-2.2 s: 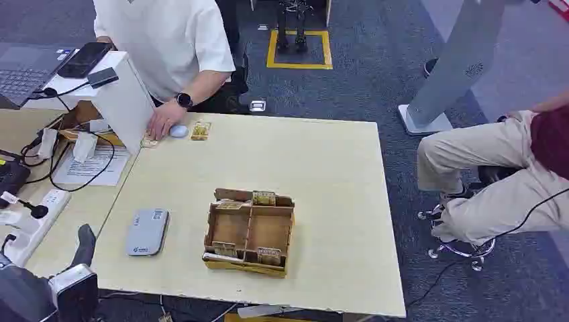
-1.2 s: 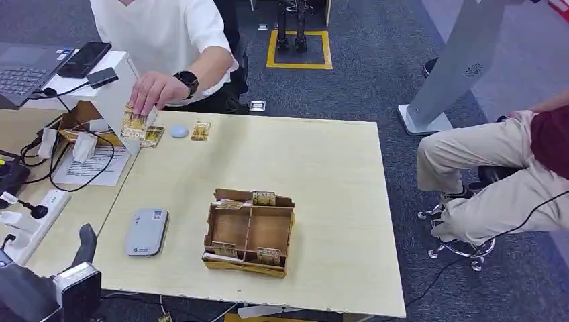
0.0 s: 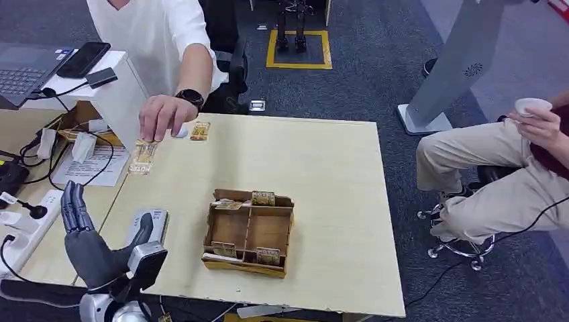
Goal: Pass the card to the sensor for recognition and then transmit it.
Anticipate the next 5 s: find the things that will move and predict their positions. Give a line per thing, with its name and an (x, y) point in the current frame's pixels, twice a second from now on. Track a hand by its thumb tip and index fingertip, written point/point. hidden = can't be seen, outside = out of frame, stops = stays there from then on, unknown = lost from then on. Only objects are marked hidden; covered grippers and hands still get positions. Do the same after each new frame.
yellow printed card: (143, 157) (141, 179) (142, 183) (139, 184) (137, 186) (124, 195) (123, 210) (134, 232) (143, 245) (147, 246) (150, 243)
grey card reader: (147, 232) (147, 232) (147, 232) (147, 232) (147, 232) (147, 232) (147, 232) (158, 233) (167, 233) stops
white handheld controller: (533, 109) (525, 100) (525, 101) (525, 106) (524, 132) (521, 166) (515, 176) (507, 183) (501, 185) (505, 178) (527, 154)
robot hand: (148, 214)/(80, 184) (152, 198)/(89, 165) (143, 194)/(111, 174) (134, 190)/(132, 184) (132, 192)/(130, 186) (118, 201)/(118, 194) (117, 214)/(117, 208) (131, 236)/(129, 230) (142, 250)/(139, 243) (147, 252)/(145, 245) (150, 248)/(148, 242)
human hand with watch on the right: (145, 133)/(147, 141) (142, 155)/(144, 164) (150, 164)/(147, 170) (164, 167)/(157, 171) (198, 160)/(202, 166) (209, 155)/(211, 162) (172, 175)/(174, 189) (156, 194)/(158, 214) (162, 197)/(164, 219) stops
human hand on the left: outside outside outside outside (59, 5)/(48, 11) outside outside (60, 15)/(64, 35) outside outside outside
hand of person in maroon shirt: (527, 109)/(509, 115) (517, 101)/(503, 107) (516, 103)/(503, 108) (517, 109)/(505, 113) (520, 135)/(508, 140) (521, 165)/(512, 170) (520, 170)/(507, 182) (511, 175)/(498, 188) (507, 178)/(492, 189) (512, 171)/(495, 182) (535, 149)/(516, 157)

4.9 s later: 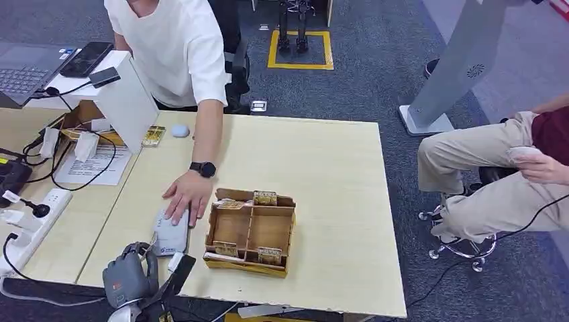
yellow printed card: (148, 245) (158, 231) (153, 223) (133, 181) (173, 155) (198, 139) (199, 136) (200, 134) stops
white handheld controller: (525, 156) (532, 145) (515, 127) (492, 100) (522, 100) (543, 101) (550, 105) (557, 108) (559, 107) (557, 102) (555, 100)
robot hand: (149, 251)/(148, 245) (153, 237)/(151, 229) (148, 231)/(140, 224) (130, 190)/(116, 185) (144, 181)/(101, 164) (159, 183)/(105, 158) (176, 204)/(136, 173) (192, 225)/(166, 189) (207, 232)/(194, 192) (220, 230)/(219, 188) (223, 227)/(228, 182)
human hand with watch on the right: (164, 197)/(166, 219) (162, 197)/(164, 216) (156, 189)/(176, 206) (148, 173)/(143, 189) (175, 149)/(175, 161) (191, 134)/(195, 144) (190, 134)/(196, 142) (189, 134)/(198, 141) (195, 144)/(206, 153) (205, 162)/(218, 174) (212, 172)/(225, 186)
hand of person in maroon shirt: (533, 152)/(516, 160) (540, 136)/(517, 145) (521, 117)/(501, 127) (503, 93)/(477, 101) (538, 93)/(508, 101) (558, 94)/(529, 102) (559, 94)/(535, 105) (559, 95)/(542, 107) (559, 93)/(543, 103) (559, 89)/(542, 94) (558, 88)/(539, 90)

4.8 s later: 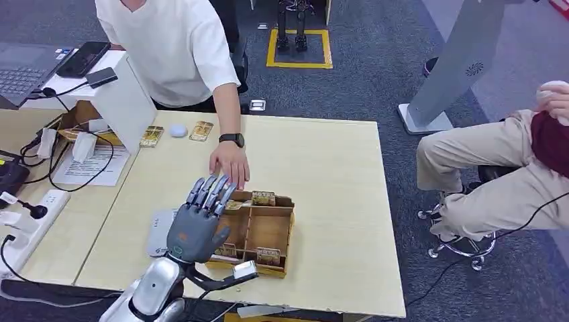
divided cardboard box: (249, 233) (249, 233) (249, 233) (249, 233) (249, 236) (250, 244) (251, 251) (251, 257) stops
yellow printed card: (230, 205) (230, 205) (230, 205) (230, 205) (230, 208) (228, 216) (227, 222) (226, 226) (221, 224) (203, 214) (191, 168)
white handheld controller: (556, 100) (554, 101) (545, 105) (531, 113) (523, 117) (524, 116) (525, 115) (533, 108) (534, 103) (514, 82) (488, 68)
robot hand: (228, 229)/(234, 185) (216, 223)/(220, 177) (215, 225)/(221, 180) (214, 231)/(221, 184) (214, 233)/(221, 192) (215, 231)/(220, 206) (216, 229)/(219, 217) (216, 229)/(219, 219) (210, 225)/(215, 216) (193, 218)/(199, 210) (174, 173)/(177, 165)
human hand with watch on the right: (212, 173)/(225, 186) (212, 172)/(226, 186) (212, 172)/(226, 186) (212, 172)/(226, 186) (212, 173)/(226, 187) (212, 173)/(226, 187) (212, 173)/(226, 187) (212, 174)/(226, 187) (211, 172)/(222, 185) (206, 161)/(204, 177) (197, 146)/(189, 170)
hand of person in maroon shirt: (559, 87)/(541, 89) (556, 88)/(537, 92) (549, 95)/(528, 100) (534, 104)/(515, 108) (526, 108)/(507, 112) (527, 107)/(508, 111) (528, 107)/(509, 110) (538, 104)/(518, 107) (541, 100)/(520, 103) (527, 75)/(500, 82) (502, 60)/(475, 70)

